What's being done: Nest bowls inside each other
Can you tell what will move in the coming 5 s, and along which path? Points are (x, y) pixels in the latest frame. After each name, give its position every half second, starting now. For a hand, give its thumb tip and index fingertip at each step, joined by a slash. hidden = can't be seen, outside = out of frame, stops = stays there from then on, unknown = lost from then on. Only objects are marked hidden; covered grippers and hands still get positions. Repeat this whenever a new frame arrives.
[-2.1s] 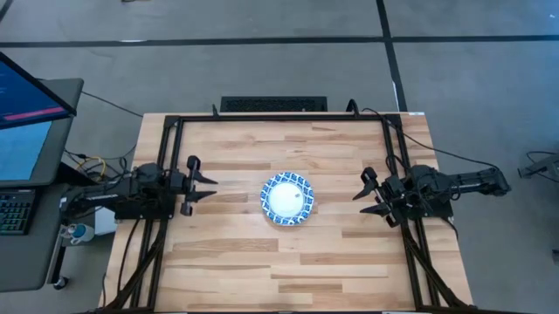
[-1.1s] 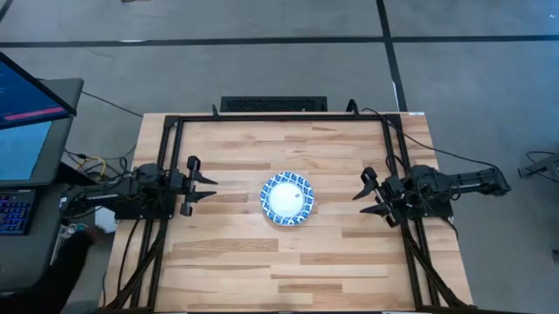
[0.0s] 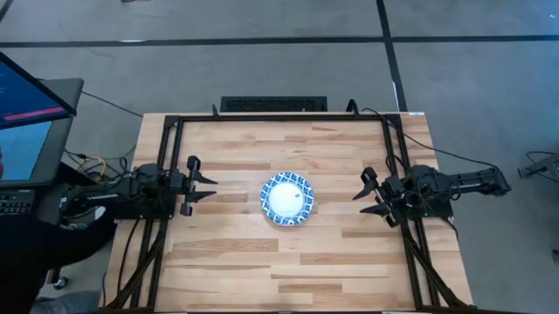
hand on the left: outside outside outside outside (45, 243)/(49, 235) (49, 220)/(58, 210) outside outside (95, 184)/(100, 175) (61, 211)/(69, 202) (34, 238)/(40, 229)
hand on the right: outside outside outside outside outside outside outside outside (96, 212)/(102, 208) (64, 215)/(73, 209) (38, 216)/(47, 208)

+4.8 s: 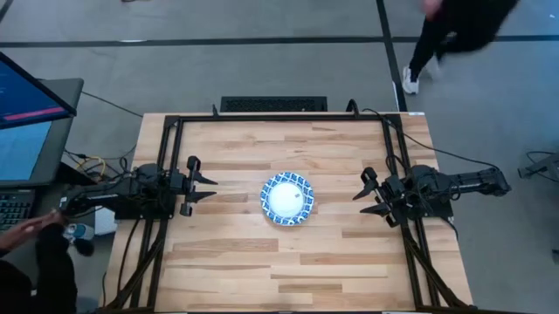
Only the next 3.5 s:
hand on the left: (41, 228)/(51, 218) (23, 255)/(24, 244) (9, 251)/(7, 235) outside outside outside outside outside
hand on the right: (45, 216)/(55, 209) (28, 215)/(35, 205) (12, 251)/(23, 229) (15, 252)/(24, 232) stops

